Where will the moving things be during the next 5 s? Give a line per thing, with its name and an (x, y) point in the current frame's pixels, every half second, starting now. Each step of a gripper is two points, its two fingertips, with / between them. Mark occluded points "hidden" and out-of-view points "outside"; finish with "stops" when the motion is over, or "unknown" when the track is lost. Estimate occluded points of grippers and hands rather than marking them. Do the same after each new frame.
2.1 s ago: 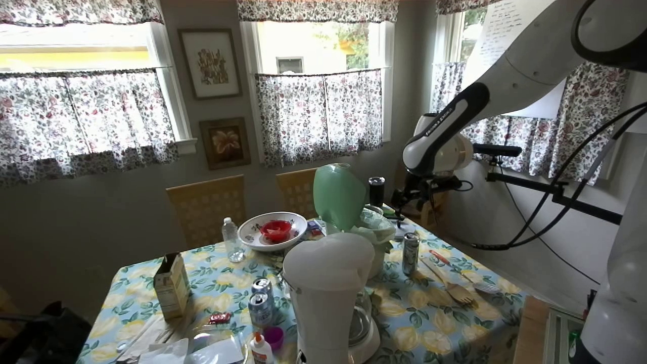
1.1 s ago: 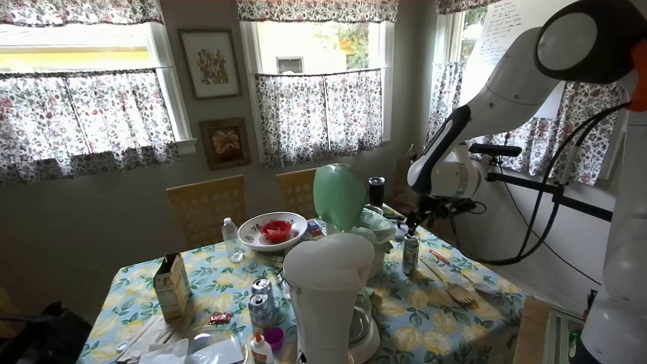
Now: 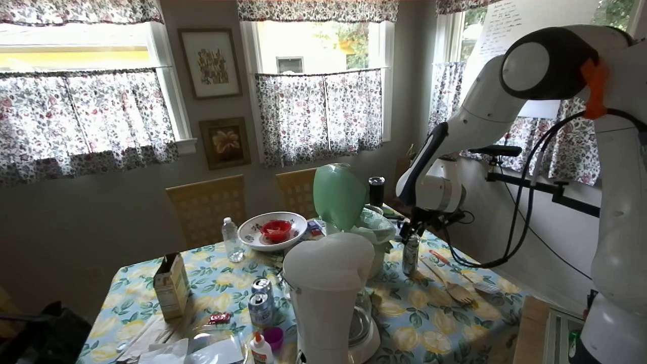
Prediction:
silver drink can: (410, 254) (407, 252) (412, 243) (415, 226) (405, 205) (384, 187) (368, 181) (366, 184) (367, 188) hidden hidden
gripper: (419, 235)/(405, 243) (412, 237)/(402, 243) (415, 230)/(405, 235) (422, 211)/(411, 218) (411, 191)/(401, 198) (392, 170)/(380, 175) (374, 166)/(362, 169) (376, 171)/(364, 173) (379, 174)/(364, 175) (382, 176)/(363, 176) (390, 181)/(370, 184)

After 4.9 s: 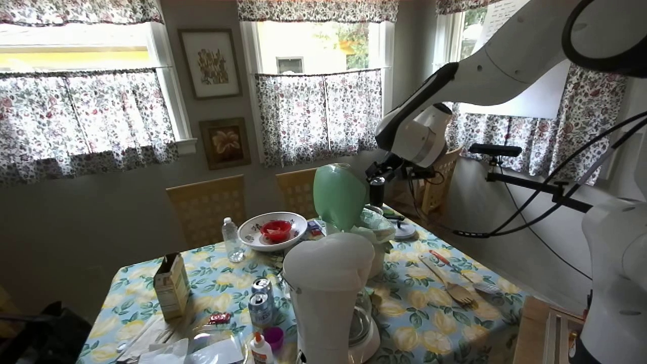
green bin lid: (340, 196) (340, 196) (340, 196) (340, 196) (340, 196) (340, 196) (340, 196) (340, 196) (344, 198) (348, 200) (354, 216)
gripper: (387, 180)/(368, 182) (397, 177)/(377, 181) (394, 168)/(374, 173) (388, 161)/(367, 167) (379, 156)/(358, 161) (372, 152)/(351, 155) (364, 157)/(343, 157) (368, 167)/(346, 168) (372, 172)/(350, 173) (380, 171)/(358, 174) (392, 169)/(371, 174)

